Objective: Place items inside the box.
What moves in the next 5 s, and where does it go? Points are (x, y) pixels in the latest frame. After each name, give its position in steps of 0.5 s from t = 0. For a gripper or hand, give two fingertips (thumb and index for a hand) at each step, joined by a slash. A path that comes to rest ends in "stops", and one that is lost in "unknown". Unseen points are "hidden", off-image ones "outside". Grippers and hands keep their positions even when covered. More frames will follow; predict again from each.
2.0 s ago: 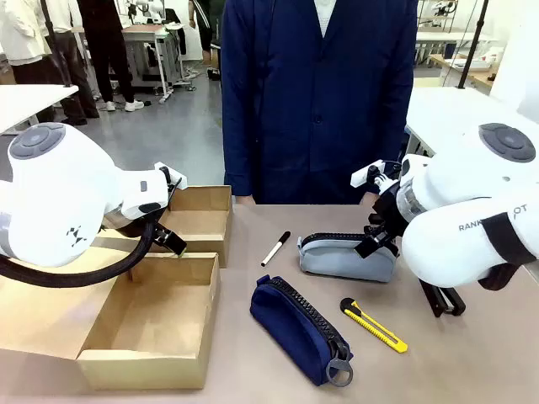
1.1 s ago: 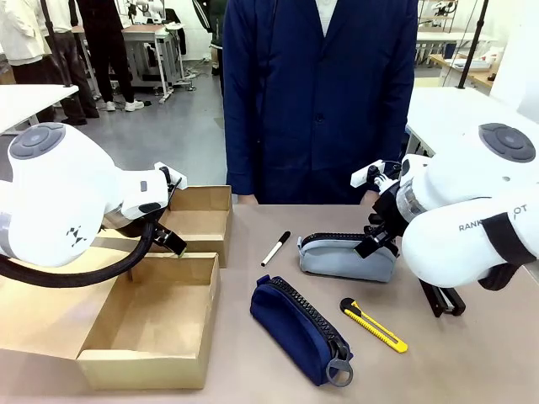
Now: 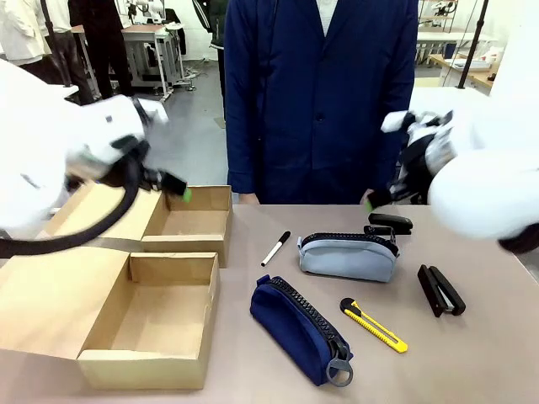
black stapler: (441, 290) (441, 290) (441, 290) (441, 290) (441, 290) (441, 290) (434, 267) (417, 209) (290, 209) (187, 212) (184, 224)
hand on the left: (259, 214)/(251, 228) (259, 214)/(251, 228) (259, 214)/(251, 228) (258, 214)/(250, 228) (257, 214)/(249, 228) (256, 213)/(248, 228) (261, 206)/(255, 219) (277, 191)/(274, 199) (236, 203)/(217, 207) (209, 207)/(183, 207) (236, 186)/(227, 191)
hand on the right: (359, 210)/(365, 224) (358, 210)/(365, 224) (357, 210)/(364, 224) (357, 195)/(359, 206) (357, 180)/(354, 189) (374, 195)/(377, 205) (422, 258)/(450, 274) (414, 208)/(432, 221) (366, 199)/(375, 211) (332, 195)/(335, 205) (347, 206)/(353, 219)
robot's left gripper: (187, 192)/(152, 183) (102, 141)/(88, 151) outside outside outside stops
robot's right gripper: (407, 192)/(371, 201) (507, 181)/(488, 154) outside outside outside outside outside outside outside outside outside

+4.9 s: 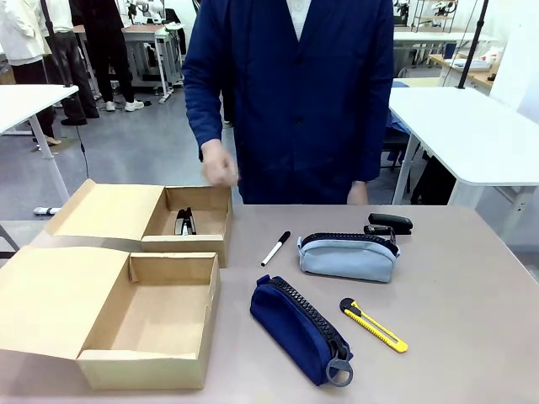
light blue pencil case: (348, 257) (348, 257) (348, 257) (348, 257) (344, 249) (325, 208) (273, 194) (211, 187) (204, 198) (212, 213) (213, 216)
hand on the left: (235, 182)/(227, 185) (238, 203)/(229, 215) (243, 206)/(234, 219) (248, 208)/(239, 222) (257, 204)/(250, 219) (285, 174)/(281, 184) (255, 165)/(245, 174) (209, 162)/(192, 171) (208, 181)/(189, 190) (218, 206)/(199, 214) (226, 210)/(209, 219)
hand on the right: (348, 206)/(355, 219) (342, 205)/(349, 218) (329, 209)/(339, 224) (315, 213)/(329, 230) (308, 212)/(326, 231) (321, 192)/(345, 210) (332, 192)/(349, 205) (342, 198)/(349, 204) (348, 202)/(353, 210) (353, 206)/(359, 219) (351, 206)/(357, 220)
robot's right gripper: outside (467, 211)/(451, 224) (404, 248)/(393, 269) (385, 238)/(382, 266) (404, 219)/(405, 242) outside outside outside (512, 233)/(515, 256) (497, 232)/(499, 255) (484, 211)/(478, 235)

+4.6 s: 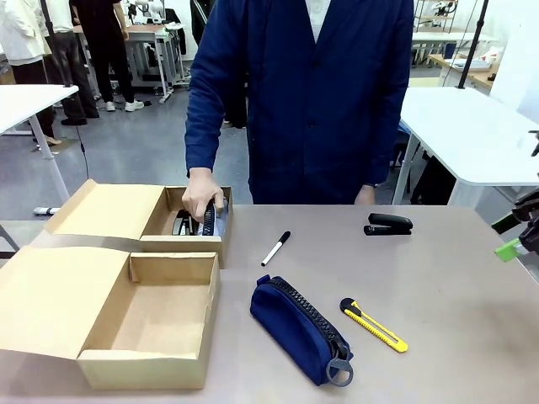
black stapler: (388, 225) (388, 225) (388, 225) (388, 225) (388, 225) (388, 225) (387, 225) (387, 228) (411, 231) (443, 236) (448, 237)
white marker with black cap: (276, 248) (276, 248) (276, 248) (276, 248) (276, 248) (276, 248) (276, 248) (276, 248) (275, 245) (273, 241) (224, 216)
hand on the left: (220, 211)/(200, 219) (227, 210)/(211, 219) (234, 208)/(221, 220) (239, 207)/(228, 221) (238, 207)/(228, 220) (243, 206)/(234, 220) (276, 190)/(271, 203) (296, 230)/(280, 247) (292, 240)/(279, 255) (283, 242)/(275, 254) (230, 214)/(220, 223)
hand on the right: (355, 207)/(360, 221) (350, 206)/(356, 220) (346, 205)/(352, 219) (343, 205)/(350, 218) (347, 206)/(353, 220) (345, 206)/(352, 220) (352, 206)/(358, 220) (358, 205)/(364, 219) stops
robot's right gripper: (499, 231)/(501, 254) (476, 206)/(470, 230) (431, 199)/(429, 221) (405, 213)/(409, 233) (399, 218)/(402, 237) (394, 225)/(396, 238) (392, 230)/(393, 236) (393, 228)/(394, 234) (409, 217)/(410, 222) (457, 235)/(452, 239) (459, 239)/(453, 244)

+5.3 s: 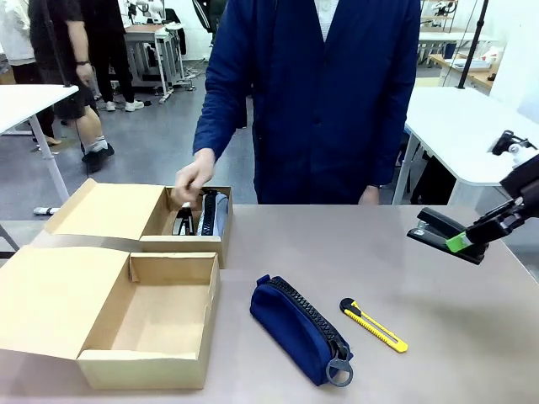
black stapler: (447, 237) (393, 245) (379, 247) (376, 248) (346, 239) (251, 250) (183, 262) (185, 269) (200, 284) (188, 283) (179, 284)
white marker with black cap: (187, 197) (173, 216) (174, 223) stops
hand on the left: (192, 193)/(180, 200) (180, 213)/(174, 225) (182, 220)/(170, 233) (193, 196)/(175, 212) (253, 200)/(243, 212) outside outside outside outside outside (332, 200)/(325, 215)
robot's right gripper: (457, 241)/(451, 246) (402, 252)/(392, 255) (402, 252)/(392, 255) (386, 257)/(375, 257) (359, 247)/(347, 248) (236, 267)/(218, 264) (190, 272)/(173, 267) (191, 273)/(173, 269) (207, 290)/(189, 287) (193, 288)/(175, 285) (192, 290)/(161, 286)

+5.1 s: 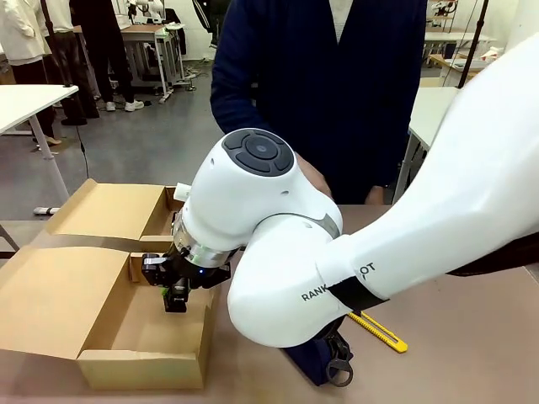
black stapler: (177, 284) (175, 314) (174, 332) stops
yellow utility knife: (373, 325) (372, 325) (371, 325) hidden (171, 216) (170, 222) stops
hand on the left: (332, 200)/(325, 215) (367, 283)/(357, 294) (366, 278)/(355, 288) outside (184, 202)/(170, 212) (188, 203)/(171, 215) (230, 183)/(223, 197) outside outside outside outside
hand on the right: (365, 207)/(371, 221) (365, 201)/(371, 214) (365, 198)/(371, 210) outside (364, 210)/(371, 224) outside outside outside outside (340, 206)/(347, 220) (341, 206)/(348, 220)
robot's right gripper: (198, 290)/(153, 285) (188, 295)/(145, 291) (189, 296)/(138, 290) (165, 302)/(107, 291) (177, 262)/(128, 236) (230, 213)/(199, 172) (226, 222)/(194, 182) (351, 176)/(357, 113) (530, 195)/outside (522, 198)/outside (521, 198)/outside

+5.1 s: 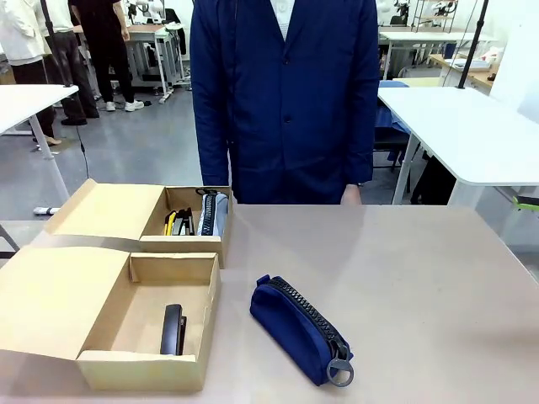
cardboard box with hinged lid: (145, 221) (145, 221) (145, 221) (145, 220) (179, 215) (186, 220) (186, 222) stops
hand on the left: outside (237, 206)/(227, 219) (165, 178)/(174, 185) (141, 157)/(137, 178) (179, 167)/(175, 178) (227, 176)/(207, 180) (229, 180)/(219, 183) (231, 184)/(222, 187) (232, 185)/(225, 192) (234, 177)/(226, 189) (238, 203)/(231, 215)
hand on the right: (341, 206)/(348, 220) (317, 194)/(319, 201) (175, 178)/(168, 194) (122, 202)/(115, 234) (185, 201)/(178, 230) (208, 200)/(220, 222) (213, 211)/(219, 232) (215, 218)/(221, 237) (215, 222)/(228, 252) (220, 219)/(227, 247) outside
robot's right gripper: (521, 198)/outside (513, 202)/outside (400, 265)/(379, 224) (400, 277)/(371, 246) (368, 294)/(326, 287) (354, 315)/(309, 322) (340, 322)/(297, 333) (328, 332)/(299, 341) (320, 343)/(307, 347) (317, 344)/(311, 346) (316, 339)/(313, 340)

